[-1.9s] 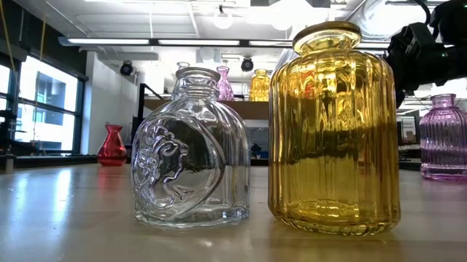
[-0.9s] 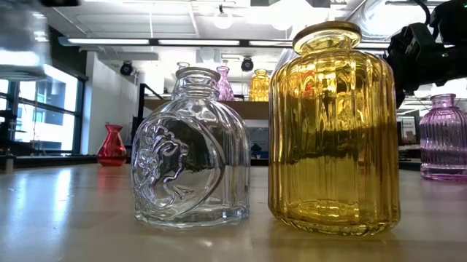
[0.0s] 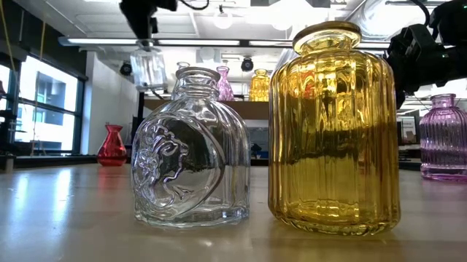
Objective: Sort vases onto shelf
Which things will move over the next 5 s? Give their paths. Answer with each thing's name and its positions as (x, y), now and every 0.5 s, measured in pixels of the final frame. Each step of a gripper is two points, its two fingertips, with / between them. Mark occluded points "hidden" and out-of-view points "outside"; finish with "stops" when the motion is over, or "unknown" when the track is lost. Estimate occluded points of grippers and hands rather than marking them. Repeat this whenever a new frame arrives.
small clear glass bottle: (148, 66) (163, 74) (169, 78) (173, 81) (176, 84) stops
robot's left gripper: (148, 49)/(148, 49) (165, 57)/(164, 56) (174, 63)/(174, 62) (174, 68)/(174, 68) (176, 70)/(176, 70) (179, 71)/(179, 70) (176, 71)/(176, 70) (176, 71)/(176, 70) (179, 72)/(179, 70) (179, 72)/(179, 71) (177, 64)/(177, 63)

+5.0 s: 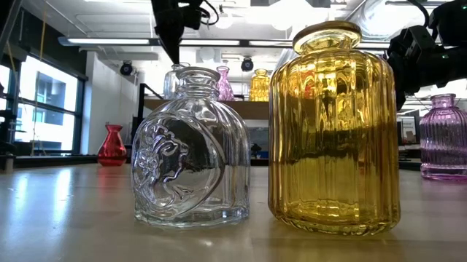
yellow ribbed glass bottle: (333, 132) (333, 132) (333, 132) (333, 132) (333, 132) (333, 132) (333, 132) (333, 132) (332, 132) (320, 131) (299, 130)
robot's left gripper: (177, 64)/(177, 63) (174, 42)/(174, 41) (186, 23)/(185, 20) outside outside outside outside (327, 15)/outside (330, 43)/(325, 21) (324, 66)/(319, 49) (303, 67)/(302, 65)

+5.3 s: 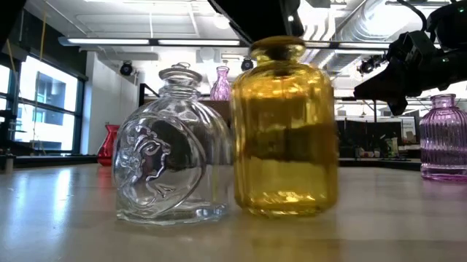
yellow ribbed glass bottle: (283, 129) (287, 64) (257, 75) (250, 71) (255, 65) (258, 68) (261, 72) (262, 78) (262, 80) stops
robot's left gripper: (286, 66)/(285, 64) (286, 26)/(286, 25) (251, 52)/(250, 51) (249, 44)/(248, 43) (256, 42)/(256, 42) (257, 47)/(257, 47) (259, 51)/(258, 51) (260, 58)/(259, 57) (261, 61)/(260, 61) (263, 61)/(262, 60) (264, 62)/(264, 62)
robot's right gripper: (354, 91)/(353, 93) (354, 94)/(354, 96) (355, 95)/(354, 97) (355, 96)/(355, 99) (356, 98)/(356, 101) (357, 101)/(357, 103) stops

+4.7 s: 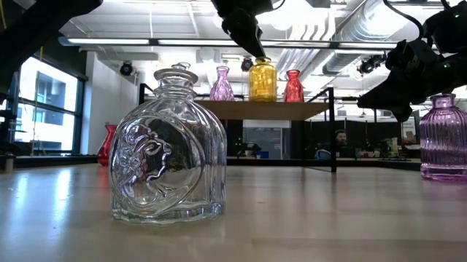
robot's left gripper: (264, 60)/(263, 60) (265, 64)/(265, 63) (265, 64)/(265, 64) (264, 56)/(263, 56) (250, 22)/(250, 20) outside outside outside (145, 14)/(144, 8) (145, 22)/(144, 17) (140, 31)/(139, 26)
robot's right gripper: (357, 103)/(357, 105) (357, 103)/(357, 105) (357, 102)/(357, 105) (357, 103)/(357, 105) (357, 103)/(357, 105) (358, 102)/(358, 104) (358, 102)/(357, 104) (356, 98)/(356, 99) (350, 54)/(350, 57) (354, 47)/(353, 51) (350, 51)/(349, 55)

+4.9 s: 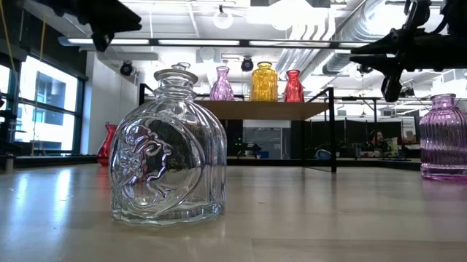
robot's left gripper: (142, 28)/(141, 23) (135, 60)/(135, 55) (132, 95)/(133, 91) stops
robot's right gripper: (350, 53)/(349, 57) (353, 36)/(352, 40) (408, 29)/(409, 32) (424, 47)/(424, 50) (432, 61)/(434, 63) (437, 74)/(440, 75) (447, 72)/(455, 75) (441, 87)/(452, 90) (444, 103)/(456, 107) (447, 99)/(457, 102) (450, 97)/(461, 100)

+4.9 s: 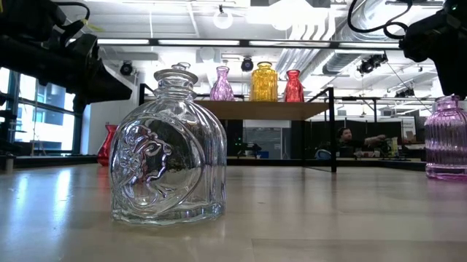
purple ribbed glass bottle: (449, 138) (450, 138) (451, 138) (447, 134) (410, 112) (358, 95) (309, 98) (268, 105) (257, 117) (259, 124) (258, 135)
robot's right gripper: (448, 97)/(458, 100) (446, 104)/(457, 106) (451, 105)/(453, 106) (450, 102)/(450, 102) (413, 78)/(413, 78) (358, 66)/(358, 66) (309, 67)/(309, 67) (273, 74)/(273, 74) (259, 83)/(259, 83) (260, 89)/(260, 90) (257, 94)/(259, 97)

